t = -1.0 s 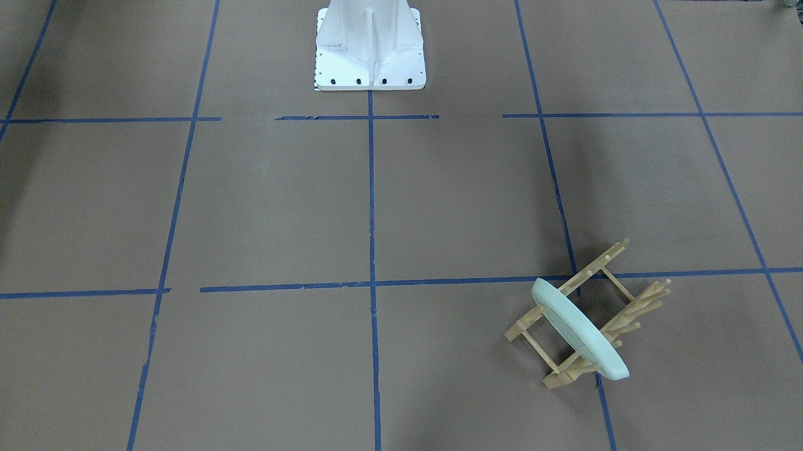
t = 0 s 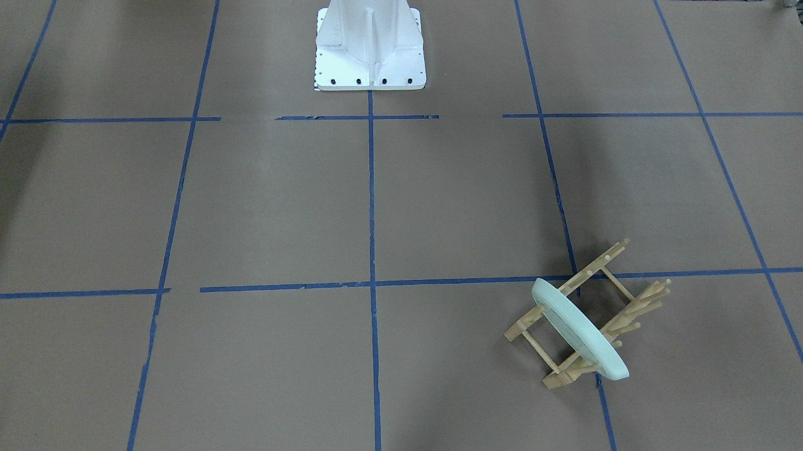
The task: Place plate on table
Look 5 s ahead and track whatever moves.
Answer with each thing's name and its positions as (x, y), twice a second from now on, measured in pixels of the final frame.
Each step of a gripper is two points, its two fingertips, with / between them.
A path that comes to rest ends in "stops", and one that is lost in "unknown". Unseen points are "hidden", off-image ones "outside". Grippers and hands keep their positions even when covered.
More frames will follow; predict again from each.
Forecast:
light green plate: (580, 330) (580, 330) (580, 330) (580, 330) (580, 330) (581, 314) (584, 296) (586, 279) (548, 245) (503, 207) (470, 180)
robot gripper: outside outside outside outside (610, 335)/(604, 330) (603, 314)/(597, 312) (596, 291)/(590, 291) (588, 267)/(583, 270) (539, 241)/(535, 246) (481, 215)/(478, 222) (440, 195)/(437, 202)

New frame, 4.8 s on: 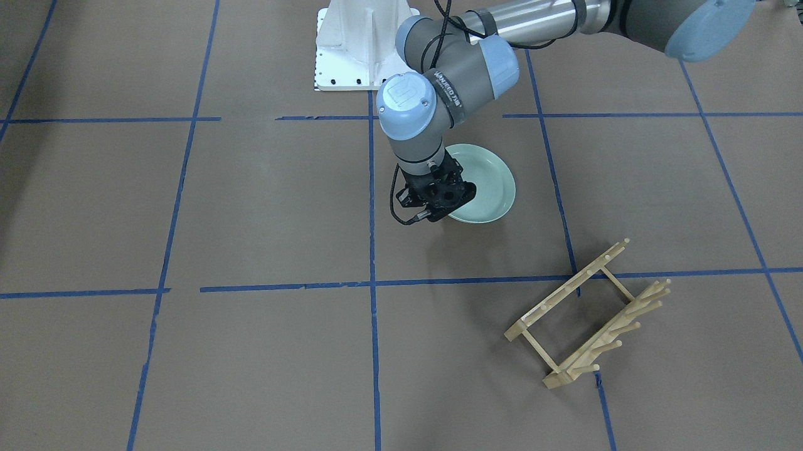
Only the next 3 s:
light green plate: (473, 183) (465, 175) (460, 170) stops
robot gripper: (443, 198)/(440, 205) (434, 189)/(431, 196) (428, 183)/(425, 190) outside outside outside outside

